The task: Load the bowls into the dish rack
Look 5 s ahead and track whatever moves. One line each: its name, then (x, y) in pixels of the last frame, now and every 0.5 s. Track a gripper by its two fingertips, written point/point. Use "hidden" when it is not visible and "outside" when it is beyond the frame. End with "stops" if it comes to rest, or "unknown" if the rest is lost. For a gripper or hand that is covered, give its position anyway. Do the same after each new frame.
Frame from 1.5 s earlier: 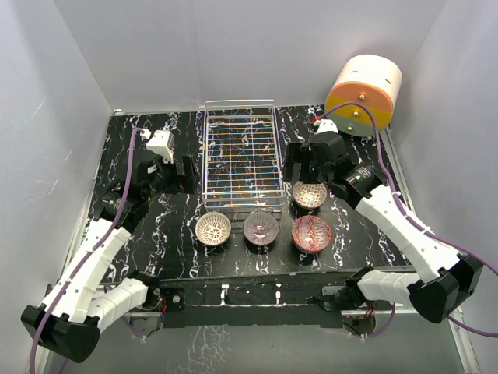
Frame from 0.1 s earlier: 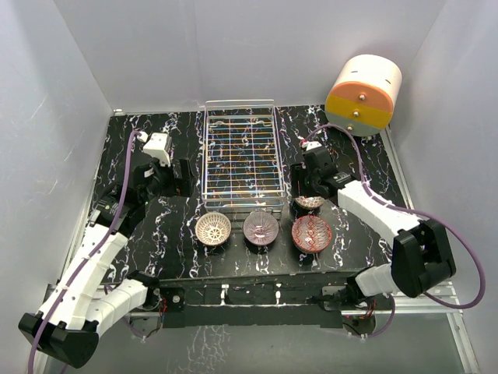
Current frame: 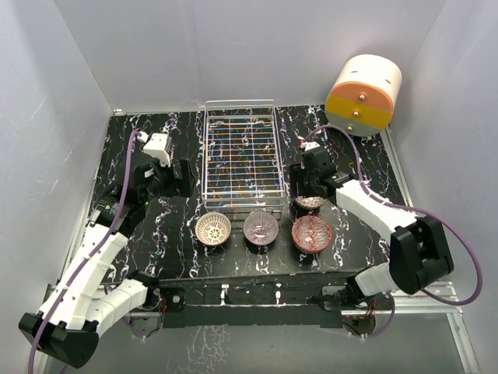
brown patterned bowl: (310, 194) (312, 194) (314, 193) (318, 193) (311, 177) (274, 129) (226, 135) (214, 143) (216, 148) stops
robot's left gripper: (167, 176)/(195, 179) (166, 177)/(195, 179) (166, 177)/(194, 180) (166, 177)/(194, 180) (165, 176)/(193, 179) (163, 176)/(192, 179) (144, 169)/(176, 169) (138, 173)/(170, 172) (136, 174)/(168, 173) (134, 176)/(167, 174) (133, 177)/(166, 176)
robot's right gripper: (291, 192)/(307, 190) (291, 196)/(304, 195) (293, 199)/(304, 198) (304, 190)/(306, 190) (307, 178)/(310, 178) (268, 123)/(270, 123) (221, 129)/(222, 130) (211, 134)/(212, 136) (216, 137)/(216, 138) stops

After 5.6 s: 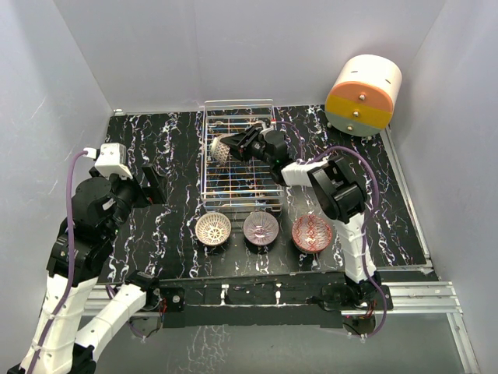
brown patterned bowl: (221, 150) (224, 153) (228, 156) (231, 159) (233, 160) stops
robot's right gripper: (222, 140)/(224, 145) (231, 142)/(233, 148) (234, 151)/(237, 157) (237, 158)/(243, 167) (235, 155)/(250, 171) (236, 160)/(254, 174) (229, 136)/(253, 142) (225, 149)/(251, 143) (228, 158)/(253, 149) (225, 156)/(247, 147) (226, 157)/(245, 150)

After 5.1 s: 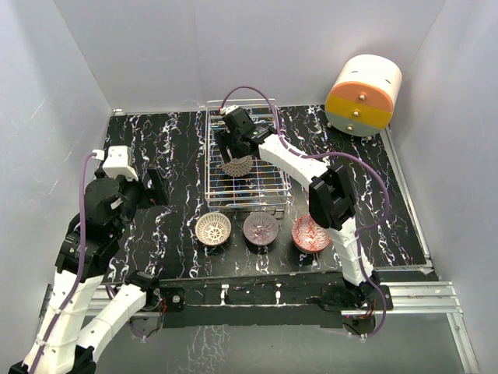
brown patterned bowl: (237, 162) (237, 162) (240, 157) (249, 147) (256, 137) (256, 132) stops
robot's right gripper: (226, 157)/(245, 150) (229, 156)/(244, 150) (231, 155)/(245, 150) (241, 143)/(254, 140) (250, 128)/(263, 126) (255, 116)/(264, 115) (250, 121)/(263, 118) (238, 127)/(250, 124) (244, 121)/(257, 119) (239, 126)/(252, 122) (238, 128)/(250, 124)

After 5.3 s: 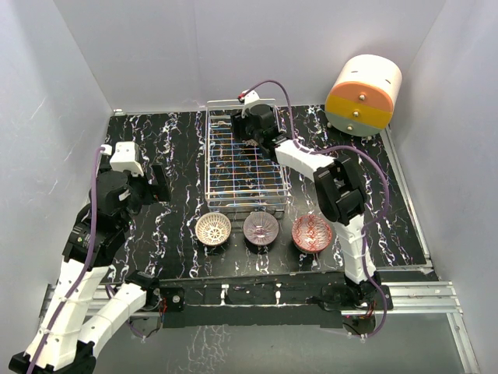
robot's left gripper: (136, 178)/(168, 177) (135, 178)/(168, 177) (135, 178)/(168, 177) (136, 179)/(168, 178) (137, 179)/(170, 177) (141, 177)/(173, 176) (141, 174)/(173, 174) (132, 178)/(166, 176) (129, 182)/(163, 180) (129, 182)/(162, 180) (127, 185)/(160, 182)
robot's right gripper: (232, 128)/(244, 123) (233, 128)/(245, 124) (236, 128)/(249, 124) (240, 126)/(253, 122) (232, 124)/(253, 116) (254, 145)/(282, 138) (245, 231)/(270, 215) (246, 249)/(269, 232) (243, 249)/(262, 233) (245, 246)/(262, 233) (251, 242)/(259, 235)

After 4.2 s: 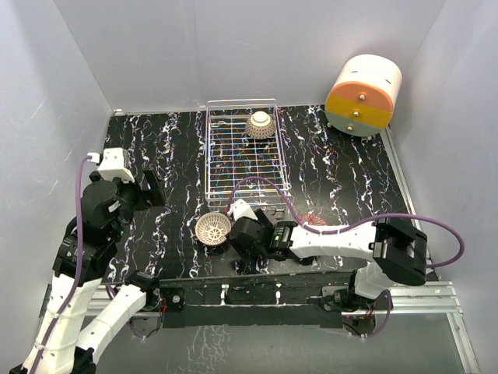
purple striped bowl: (261, 228) (261, 228) (263, 227) (265, 226) hidden (249, 171) (231, 148) (223, 147) (222, 151) (228, 150) (232, 149)
robot's left gripper: (129, 182)/(163, 180) (128, 184)/(161, 182) (126, 185)/(160, 183) (125, 186)/(159, 183) (123, 185)/(157, 182) (122, 184)/(156, 181) (119, 184)/(153, 181) (117, 187)/(152, 184) stops
robot's right gripper: (243, 248)/(261, 233) (247, 242)/(260, 232) (252, 242)/(260, 236) (255, 239)/(259, 236) (238, 232)/(241, 231) (241, 181)/(243, 180) (227, 144)/(228, 145) (221, 146)/(221, 147) (220, 146)/(221, 147) (223, 143)/(224, 144) (232, 141)/(232, 142)

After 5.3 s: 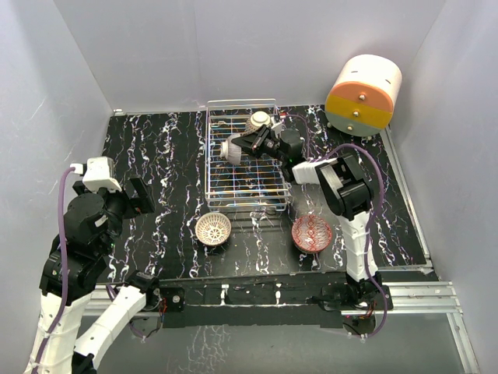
purple striped bowl: (232, 149) (222, 154) (221, 158) (224, 161) (227, 163) stops
robot's right gripper: (232, 141)/(232, 142) (218, 146)/(218, 148) (226, 146)/(226, 149) (232, 152)/(235, 160) (236, 150)/(243, 158) (238, 148)/(251, 160) (232, 140)/(255, 146) (211, 151)/(236, 142) (221, 166)/(245, 155) (216, 164)/(239, 153) (218, 167)/(236, 158)

